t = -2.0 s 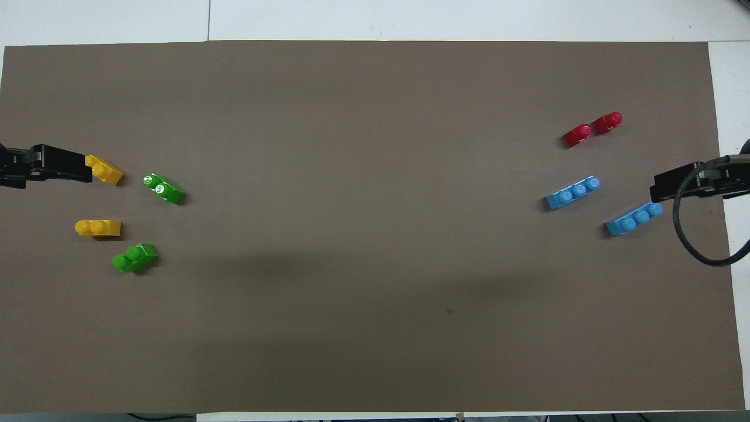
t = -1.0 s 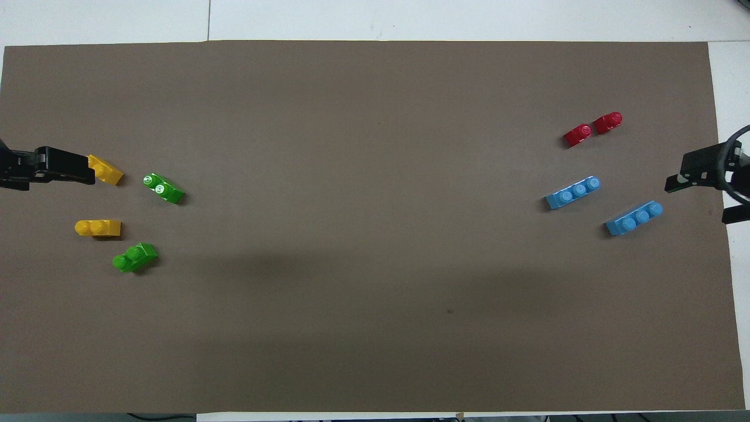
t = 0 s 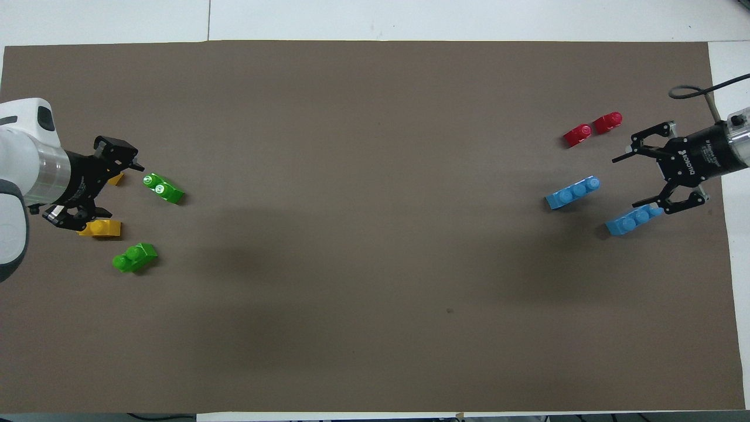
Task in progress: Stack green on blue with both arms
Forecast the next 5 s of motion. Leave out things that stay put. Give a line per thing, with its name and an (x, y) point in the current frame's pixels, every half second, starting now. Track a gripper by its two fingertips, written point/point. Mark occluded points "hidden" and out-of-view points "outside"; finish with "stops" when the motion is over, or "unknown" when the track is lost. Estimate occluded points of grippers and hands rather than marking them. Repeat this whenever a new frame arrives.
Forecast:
green brick: (164, 188) (164, 188) (164, 188) (164, 188) (164, 188) (164, 188) (164, 185) (156, 178) (172, 175) (197, 184) (237, 197)
long blue brick: (573, 192) (573, 192) (573, 192) (573, 192) (573, 192) (573, 192) (573, 195) (524, 180) (446, 174) (364, 192) (347, 207)
robot's left gripper: (135, 168)/(105, 210) (161, 167)/(138, 206) (164, 166)/(142, 204) (165, 165)/(144, 201) (167, 165)/(145, 201) (167, 169)/(151, 196) (164, 175)/(157, 188) (156, 166)/(147, 180) (168, 163)/(162, 179) (189, 173)/(184, 192) (231, 186)/(229, 206)
robot's right gripper: (635, 202)/(616, 162) (614, 196)/(599, 157) (602, 198)/(589, 161) (595, 210)/(581, 173) (596, 211)/(581, 173) (593, 212)/(580, 177) (585, 202)/(579, 188) (546, 177)/(542, 161) (459, 183)/(456, 165) (371, 198)/(370, 180) (358, 216)/(357, 200)

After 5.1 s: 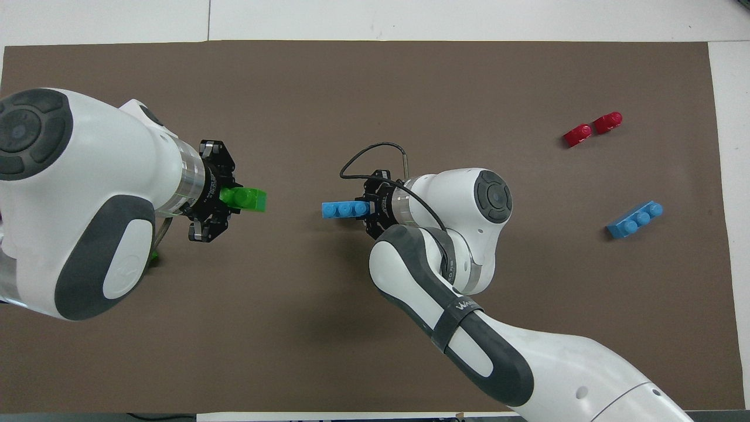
green brick: (244, 199) (263, 203) (282, 205) (302, 206) (319, 204) (330, 205) (337, 208) stops
robot's left gripper: (235, 187)/(232, 207) (254, 191)/(253, 210) (278, 195)/(278, 214) (296, 197)/(296, 215) (315, 194)/(315, 211) (324, 197)/(324, 213) (332, 200)/(332, 215) (331, 198)/(330, 213) (334, 199)/(333, 214) (333, 198)/(332, 214) (308, 172)/(307, 215)

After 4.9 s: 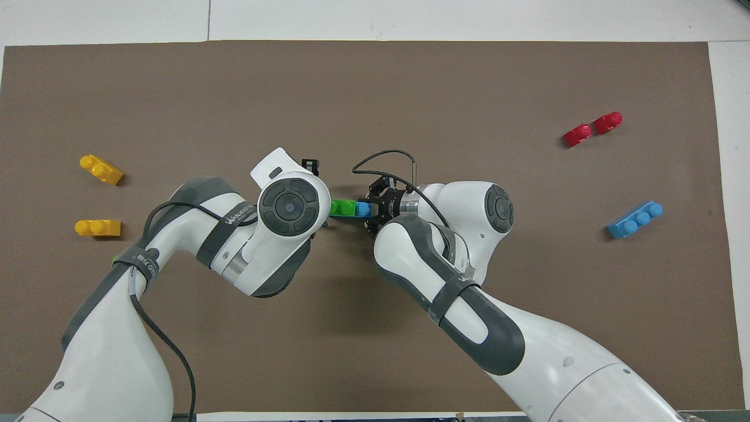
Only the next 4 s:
robot's left gripper: (312, 176)/(311, 215) (299, 173)/(295, 218) (243, 155)/(228, 203) (169, 154)/(133, 195) (118, 162)/(66, 188) (82, 156)/(22, 173) (87, 155)/(26, 172) (99, 165)/(38, 178) (98, 168)/(36, 180)
robot's right gripper: (361, 218)/(362, 201) (366, 230)/(368, 190) (394, 217)/(396, 177) (468, 203)/(465, 162) (541, 197)/(527, 153) (634, 208)/(602, 168) (713, 204)/(662, 181) (741, 209)/(678, 207) (716, 204)/(652, 206)

